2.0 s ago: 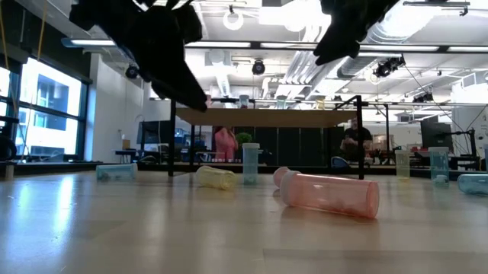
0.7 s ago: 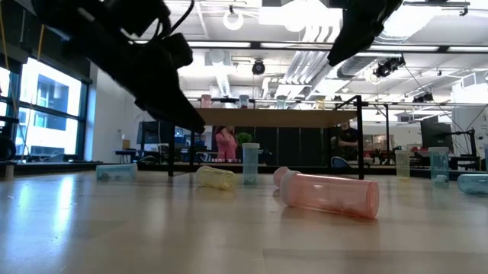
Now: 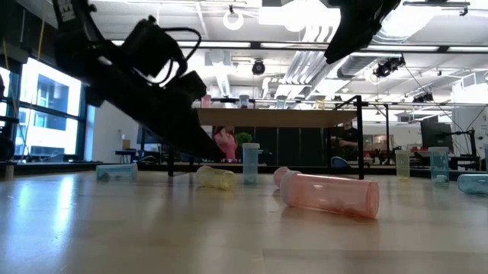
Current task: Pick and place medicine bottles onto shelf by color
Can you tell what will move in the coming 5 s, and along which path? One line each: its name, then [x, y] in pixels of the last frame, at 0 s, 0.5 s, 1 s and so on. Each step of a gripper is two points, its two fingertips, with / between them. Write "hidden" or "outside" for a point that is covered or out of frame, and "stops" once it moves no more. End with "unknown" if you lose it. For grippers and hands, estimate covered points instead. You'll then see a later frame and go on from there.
teal medicine bottle: [250, 164] [250, 164] [250, 164] [250, 164] [250, 164] [251, 164] [252, 164] [265, 150] [282, 133] [283, 131] [287, 130]
robot's left gripper: [221, 160]/[223, 158] [237, 159]/[236, 155] [241, 163]/[240, 159] [251, 172]/[251, 170] [249, 177]/[250, 176] [251, 175]/[251, 174] [252, 174]/[252, 173] [266, 160]/[266, 159] [282, 141]/[282, 140] stops
robot's right gripper: [326, 58]/[327, 64] [326, 58]/[327, 64] [325, 58]/[327, 64] [325, 58]/[327, 63] [325, 58]/[327, 63] [325, 58]/[327, 63] [325, 58]/[327, 63] [313, 46]/[312, 52] [304, 44]/[306, 51] [301, 42]/[301, 49] [311, 50]/[309, 60]

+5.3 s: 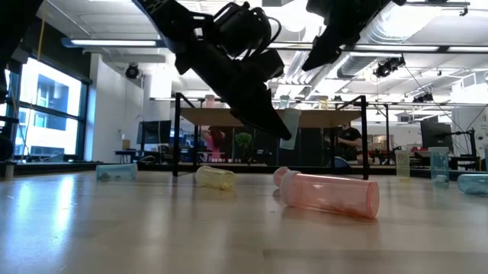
teal medicine bottle: [290, 129] [297, 111] [304, 94] [310, 80] [310, 80] [310, 80] [313, 81] [313, 67] [302, 75] [290, 84] [288, 96]
robot's left gripper: [287, 139]/[287, 138] [292, 121]/[293, 120] [306, 100]/[308, 98] [312, 89]/[314, 87] [312, 89]/[314, 87] [312, 89]/[314, 87] [309, 93]/[313, 90] [290, 86]/[296, 83] [276, 96]/[281, 93] [260, 90]/[264, 86] [247, 76]/[251, 71]
robot's right gripper: [311, 58]/[304, 70] [309, 52]/[300, 65] [305, 55]/[296, 67] [308, 66]/[300, 75] [306, 68]/[302, 73] [306, 68]/[302, 73] [308, 70]/[304, 74] [309, 54]/[307, 59] [303, 26]/[304, 29] [286, 72]/[287, 75] [281, 92]/[284, 94]

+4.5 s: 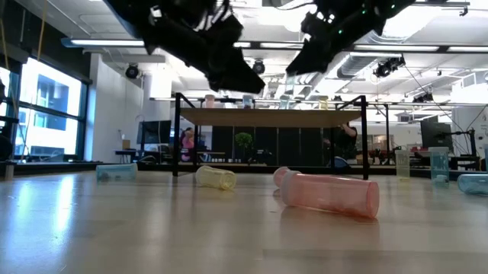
teal medicine bottle: [290, 84] [288, 96] [287, 101] stops
robot's left gripper: [260, 90]/[264, 86] [247, 76]/[251, 71] [247, 76]/[250, 71] [247, 76]/[251, 71] [247, 77]/[250, 71] [246, 78]/[250, 73] [243, 85]/[246, 80] stops
robot's right gripper: [286, 72]/[287, 75] [281, 92]/[284, 94] [283, 94]/[285, 96] [283, 94]/[285, 96] [282, 93]/[285, 95] [282, 92]/[285, 95] [283, 80]/[286, 83] [291, 53]/[293, 59] [317, 29]/[316, 38] [342, 53]/[337, 61] [362, 66]/[359, 78]

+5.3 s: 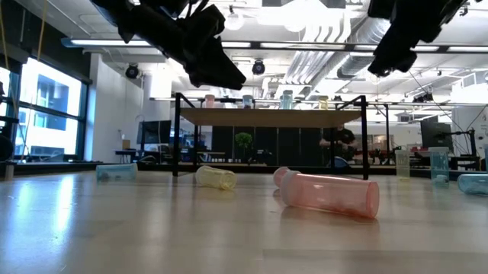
robot's left gripper: [241, 87]/[244, 82] [232, 96]/[234, 87] [223, 91]/[225, 77] [216, 88]/[222, 68] [203, 94]/[210, 79] [207, 60]/[211, 47] [207, 67]/[211, 61] [201, 79]/[204, 74] [198, 82]/[201, 78] [197, 83]/[200, 79] [195, 85]/[197, 81]
robot's right gripper: [375, 58]/[370, 71] [373, 45]/[368, 60] [369, 60]/[364, 75] [354, 41]/[349, 59] [321, 37]/[320, 62] [306, 40]/[306, 69] [285, 87]/[301, 107] [289, 139]/[314, 154] [284, 175]/[312, 186] [291, 191]/[312, 197] [307, 196]/[317, 198]

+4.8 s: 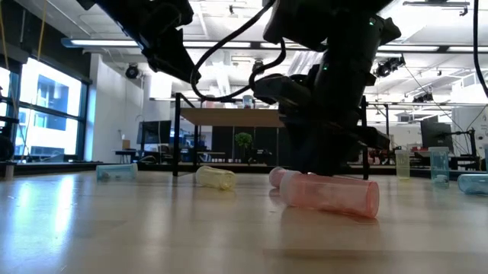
pink medicine bottle: [297, 182] [303, 180] [275, 119] [258, 71] [252, 66] [246, 68] [241, 74] [239, 70] [237, 67] stops
robot's left gripper: [197, 83]/[199, 79] [194, 86]/[196, 82] [197, 78]/[194, 67] [218, 51]/[214, 41] [229, 30]/[228, 19] [218, 47]/[217, 37] [229, 63]/[227, 51] stops
robot's right gripper: [305, 197]/[319, 200] [307, 183]/[315, 185] [282, 126]/[287, 130] [265, 76]/[266, 80] [258, 74]/[259, 77] [251, 76]/[252, 80] [248, 82]/[248, 85] [245, 77]/[246, 81] [242, 74]/[243, 78] stops

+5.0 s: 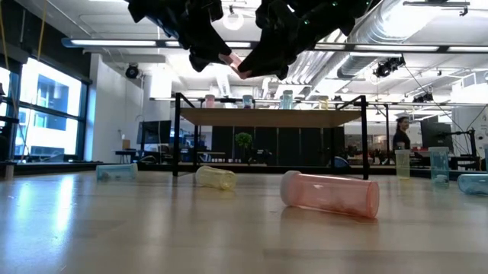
pink medicine bottle: [236, 64] [236, 65] [225, 72] [206, 59] [200, 41] [202, 51] [205, 81] [207, 100] stops
robot's left gripper: [231, 61]/[229, 54] [231, 61]/[229, 54] [220, 69]/[221, 64] [200, 57]/[202, 55] [194, 36]/[198, 33] [202, 59]/[205, 56] [204, 92]/[207, 90] [204, 95]/[207, 93] stops
robot's right gripper: [240, 71]/[241, 76] [241, 69]/[243, 78] [256, 47]/[258, 56] [264, 51]/[266, 59] [264, 51]/[266, 59] [264, 51]/[266, 60] [264, 51]/[266, 60] [265, 53]/[267, 62] stops

